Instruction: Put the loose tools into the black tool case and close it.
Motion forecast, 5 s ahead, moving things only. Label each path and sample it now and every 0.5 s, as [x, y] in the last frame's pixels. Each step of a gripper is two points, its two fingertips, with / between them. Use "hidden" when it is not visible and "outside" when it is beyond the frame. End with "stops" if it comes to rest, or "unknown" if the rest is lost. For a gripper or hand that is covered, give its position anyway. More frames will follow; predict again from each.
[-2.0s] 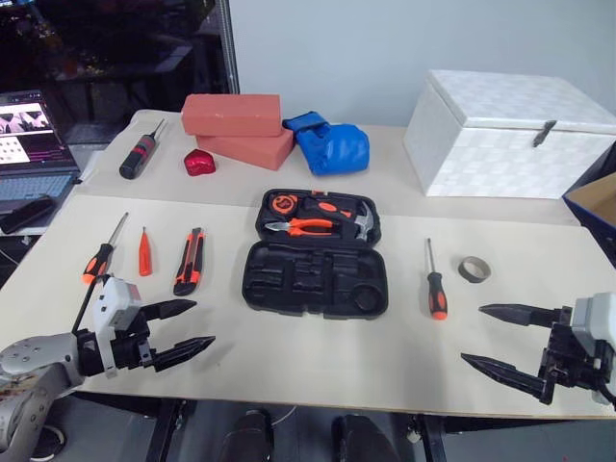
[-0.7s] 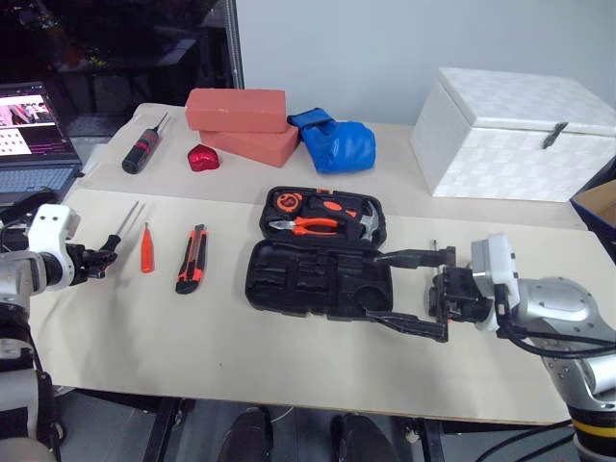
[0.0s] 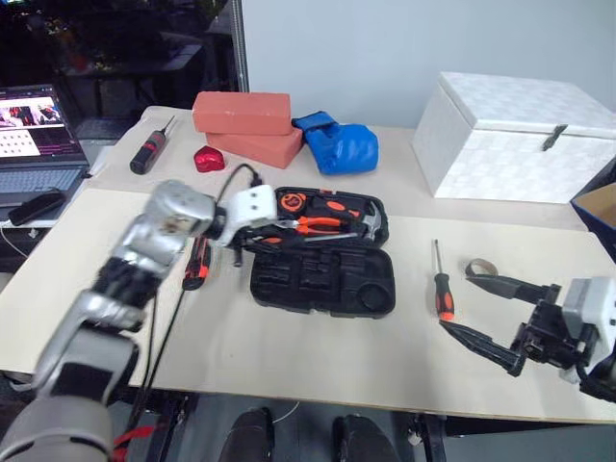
black and orange screwdriver: [296, 241] [300, 247] [299, 250] [296, 250] stops
black and orange screwdriver: [443, 289] [446, 290] [446, 289] [443, 288] [442, 287] [437, 272] [348, 262] [344, 266] [340, 269] [340, 271] [345, 272]
left gripper: [287, 237]/[287, 248] [292, 243]/[290, 253] [297, 240]/[296, 249] [305, 241]/[306, 257] [312, 260]/[315, 302] [290, 257]/[302, 304] [242, 275]/[253, 322] [238, 276]/[250, 323] [234, 278]/[248, 324] [219, 274]/[234, 313] [190, 264]/[203, 287]
right gripper: [466, 277]/[439, 321] [468, 274]/[439, 319] [469, 262]/[439, 305] [470, 264]/[442, 296] [453, 289]/[435, 299] [446, 274]/[435, 284] [356, 259]/[353, 271] [351, 262]/[348, 273] [347, 265]/[344, 275] [342, 261]/[338, 278] [349, 252]/[342, 285]

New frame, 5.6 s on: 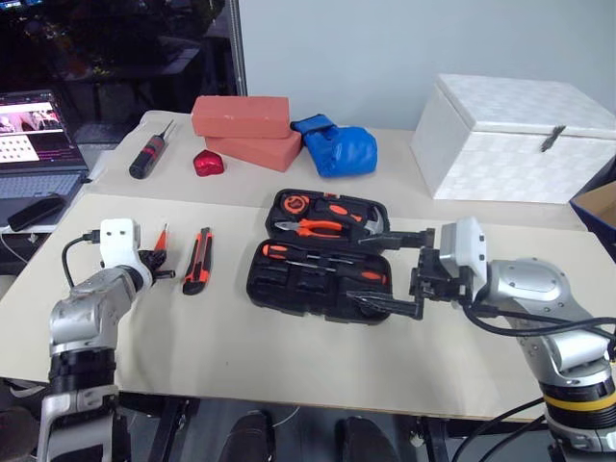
small orange tester screwdriver: [159, 249] [205, 252] [258, 262] [300, 270] stops
orange and black utility knife: [198, 261] [202, 261] [205, 260] [207, 260] [205, 260] [205, 263] [207, 260] [227, 260] [305, 275] [310, 297] [309, 297]
left gripper: [155, 252]/[166, 255] [201, 253]/[208, 258] [253, 260]/[254, 268] [295, 261]/[293, 270] [299, 247]/[298, 253] [301, 272]/[300, 277] [245, 269]/[255, 272] [217, 266]/[234, 272] [287, 267]/[293, 290] [296, 283]/[291, 298] [308, 262]/[307, 269]
right gripper: [357, 241]/[346, 294] [383, 249]/[367, 301] [414, 262]/[392, 313] [438, 273]/[412, 323] [437, 271]/[410, 320] [428, 269]/[403, 319] [421, 260]/[401, 312] [421, 257]/[404, 311] [442, 280]/[423, 333] [452, 287]/[430, 342] [453, 283]/[429, 337]

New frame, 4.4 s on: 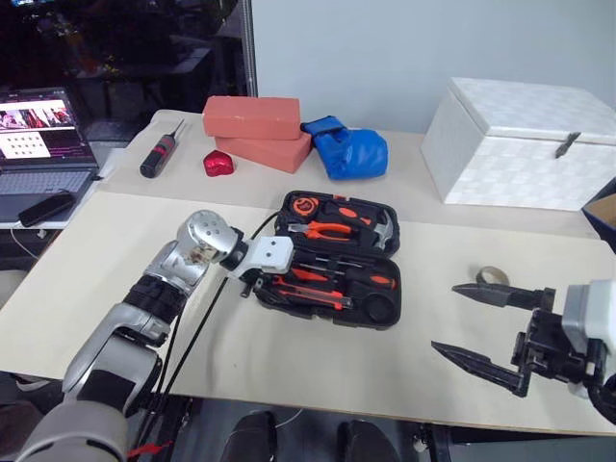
roll of black tape: [492, 279] [490, 278] [491, 279] [491, 279] [486, 275] [482, 271] [438, 277] [382, 300] [380, 305] [381, 309] [379, 310]
left gripper: [294, 287]/[288, 303] [306, 266]/[304, 275] [308, 282]/[307, 287] [324, 286]/[323, 291] [347, 265]/[362, 301] [346, 269]/[359, 309] [316, 277]/[326, 318] [279, 281]/[287, 320] [270, 258]/[284, 289] [263, 218]/[280, 235] [288, 209]/[288, 218]
right gripper: [451, 288]/[430, 343] [453, 284]/[430, 338] [449, 280]/[428, 334] [464, 275]/[434, 316] [494, 262]/[459, 285] [489, 264]/[468, 276] [443, 271]/[427, 285] [382, 287]/[370, 306] [378, 272]/[366, 293] [379, 228]/[368, 249] [385, 220]/[385, 228]

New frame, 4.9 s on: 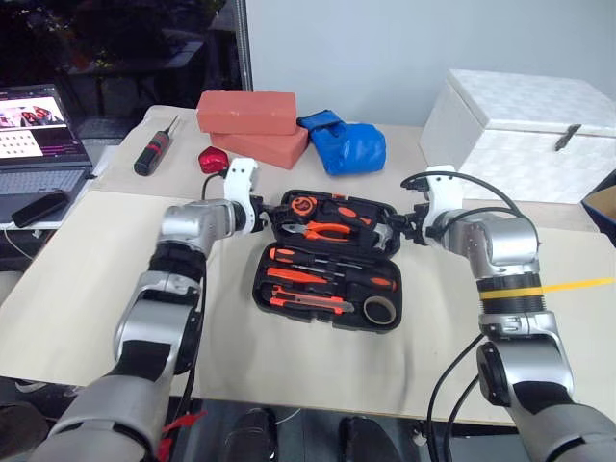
black and orange screwdriver: [358, 278] [358, 277] [353, 266] hidden hidden hidden hidden hidden hidden hidden hidden
orange and black utility knife: [309, 301] [310, 301] [306, 289] hidden hidden hidden hidden hidden hidden hidden hidden
roll of black tape: [379, 311] [380, 309] [375, 296] hidden hidden hidden hidden hidden hidden hidden hidden
black tool case: [330, 262] [330, 261] [328, 238] [326, 259] [325, 291] [320, 277] [317, 245] [310, 246] [308, 246] [305, 245] [297, 244]
left gripper: [289, 207]/[289, 216] [286, 216]/[286, 225] [274, 196]/[274, 204] [238, 216]/[241, 231] [195, 247]/[203, 270] [251, 286]/[251, 295] [291, 258]/[291, 263] [294, 266]/[293, 270] stops
right gripper: [384, 218]/[384, 226] [388, 226]/[388, 234] [393, 211]/[393, 218] [427, 253]/[423, 263] [469, 310]/[458, 324] [391, 309]/[387, 315] [369, 263]/[367, 269] [347, 288]/[346, 292] [337, 278]/[335, 282] [330, 269]/[329, 273] [328, 253]/[328, 258]

